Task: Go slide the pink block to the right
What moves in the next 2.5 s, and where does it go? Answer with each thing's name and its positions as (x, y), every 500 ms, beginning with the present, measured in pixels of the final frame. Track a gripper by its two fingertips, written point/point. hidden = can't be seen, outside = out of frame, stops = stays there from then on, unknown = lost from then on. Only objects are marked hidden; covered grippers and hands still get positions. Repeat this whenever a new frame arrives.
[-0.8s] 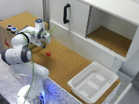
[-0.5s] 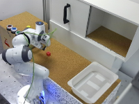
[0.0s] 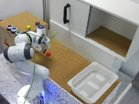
red cube: (48, 54) (49, 54) (49, 54) (50, 55) (53, 56) (55, 58)
gripper: (46, 48)/(40, 45) (47, 50)/(43, 47) (47, 49)/(47, 49) (48, 51)/(48, 51) (52, 52)/(52, 52) (54, 55)/(54, 55)

